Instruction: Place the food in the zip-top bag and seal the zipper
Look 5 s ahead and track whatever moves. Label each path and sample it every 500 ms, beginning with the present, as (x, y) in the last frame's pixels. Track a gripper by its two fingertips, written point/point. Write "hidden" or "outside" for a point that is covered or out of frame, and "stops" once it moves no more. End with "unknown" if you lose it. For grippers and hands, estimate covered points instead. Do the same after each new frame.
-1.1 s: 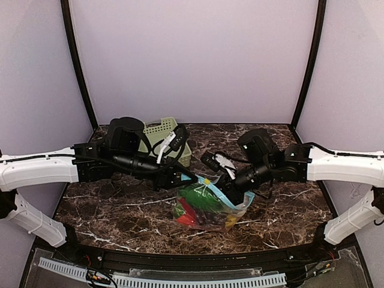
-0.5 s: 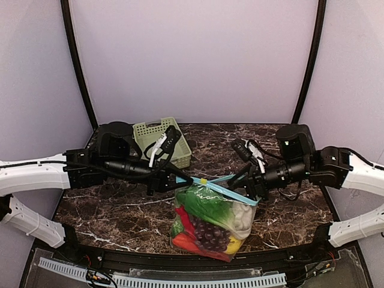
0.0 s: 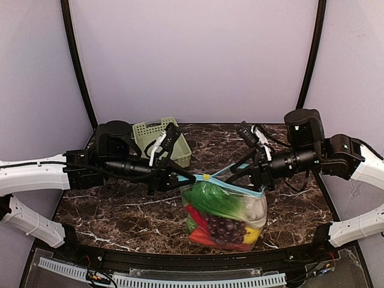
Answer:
clear zip-top bag of food with blue zipper: (224, 211) (210, 211) (212, 211) (212, 211) (212, 211) (212, 211) (211, 210) (210, 208) (210, 207) (210, 205) (206, 203)
left gripper: (196, 178)/(195, 181) (192, 179)/(191, 182) (191, 179)/(190, 182) (191, 179)/(190, 182) (191, 179)/(190, 182) (191, 180)/(190, 183) (189, 179)/(189, 182) (188, 178)/(188, 181) (186, 177)/(185, 180) (184, 175)/(184, 178) (177, 171)/(176, 174)
right gripper: (230, 169)/(226, 182) (217, 182)/(230, 191) (220, 175)/(219, 179) (200, 176)/(200, 181) (198, 179)/(199, 182) (197, 179)/(198, 182) (196, 178)/(197, 181) (199, 178)/(199, 181) (203, 179)/(203, 182) (209, 179)/(210, 182) (214, 181)/(214, 184)

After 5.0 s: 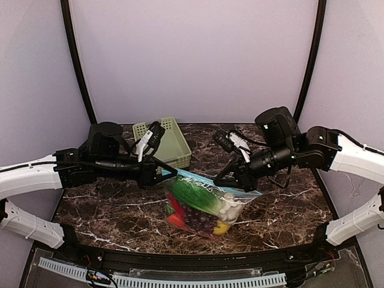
clear zip-top bag of food with blue zipper: (206, 203) (199, 201) (194, 200) (190, 200) (188, 199) (185, 199) (183, 199) stops
left gripper: (177, 171)/(176, 174) (169, 168)/(169, 171) (164, 166)/(163, 169) (159, 166)/(159, 169) (158, 165)/(157, 169) (161, 165)/(160, 169) (155, 162)/(154, 166) (133, 153)/(133, 156) (108, 147)/(107, 152) (95, 150)/(93, 157) (92, 151)/(90, 158)
right gripper: (214, 181)/(214, 184) (217, 180)/(217, 183) (221, 179)/(222, 182) (226, 179)/(227, 182) (230, 178)/(231, 181) (229, 181)/(229, 185) (230, 172)/(231, 175) (245, 161)/(246, 164) (275, 153)/(277, 157) (285, 151)/(288, 158) (288, 149)/(293, 160)

